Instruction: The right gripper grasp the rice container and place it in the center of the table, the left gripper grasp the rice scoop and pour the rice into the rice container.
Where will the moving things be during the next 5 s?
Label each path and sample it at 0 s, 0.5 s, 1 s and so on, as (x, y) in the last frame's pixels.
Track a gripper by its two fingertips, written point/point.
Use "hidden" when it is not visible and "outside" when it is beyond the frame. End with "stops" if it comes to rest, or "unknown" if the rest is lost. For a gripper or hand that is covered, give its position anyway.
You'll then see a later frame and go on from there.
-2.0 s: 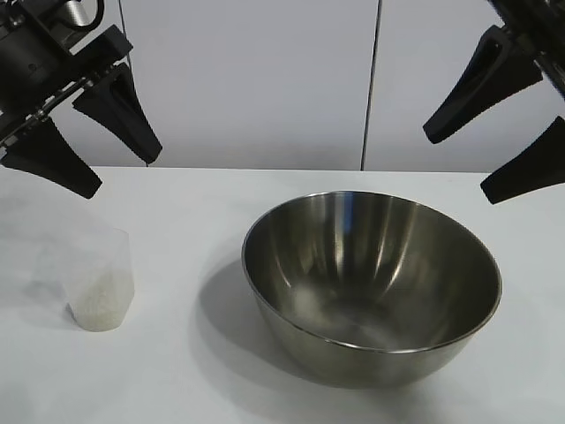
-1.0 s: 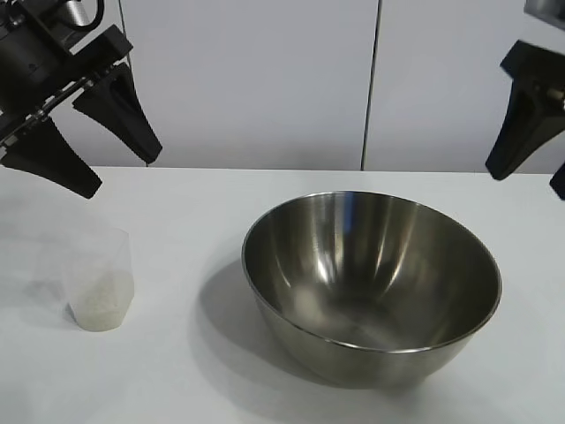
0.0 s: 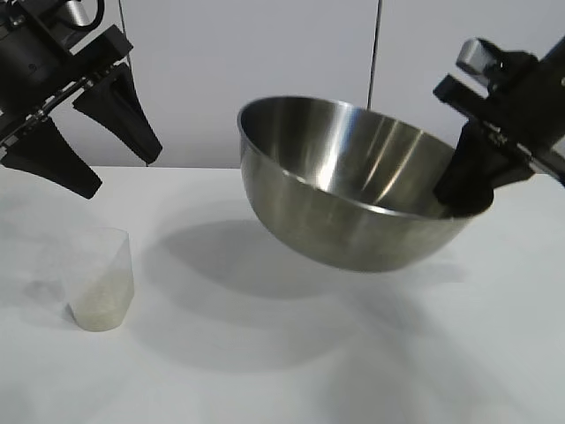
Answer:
stainless steel bowl: (359, 182) (296, 203) (236, 264) (226, 273) stops
right gripper: (442, 195)/(461, 203) (395, 192)/(414, 187) (341, 254)/(354, 251) (314, 245)/(347, 251) (316, 179)/(367, 185) outside outside outside outside outside outside

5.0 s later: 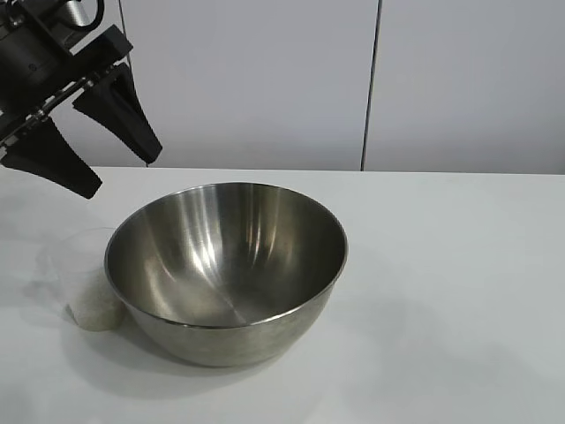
left gripper: (154, 157)/(94, 193) (145, 110)/(86, 137) (137, 64)/(78, 81) outside outside outside (8, 236)/(6, 250) (35, 280)/(33, 292) (41, 292)/(38, 305) (53, 286)/(50, 298) (58, 263)/(54, 274)

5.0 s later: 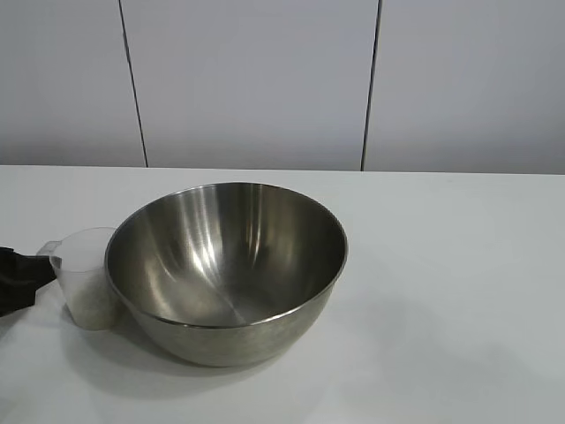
clear plastic rice scoop: (93, 276) (68, 264) (73, 162) (151, 143) (175, 131) (182, 114) (144, 102) (106, 89) (26, 126) (14, 203) (26, 267)
white rice: (102, 302) (75, 288) (82, 180) (145, 159) (188, 210) (227, 293) (230, 295) stops
left gripper: (58, 261)/(55, 272) (38, 242)/(36, 253) (40, 126)/(38, 137) (142, 77)/(134, 92) (198, 62)/(188, 76) (226, 43)/(214, 57) (150, 48)/(143, 62) (74, 54)/(73, 67) outside outside outside

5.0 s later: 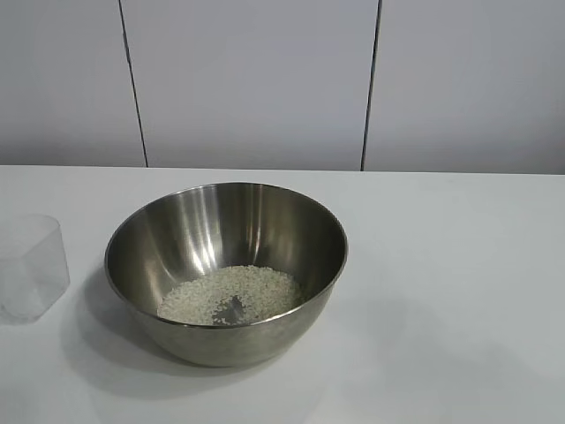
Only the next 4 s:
clear plastic rice scoop: (26, 267) (36, 280) stops

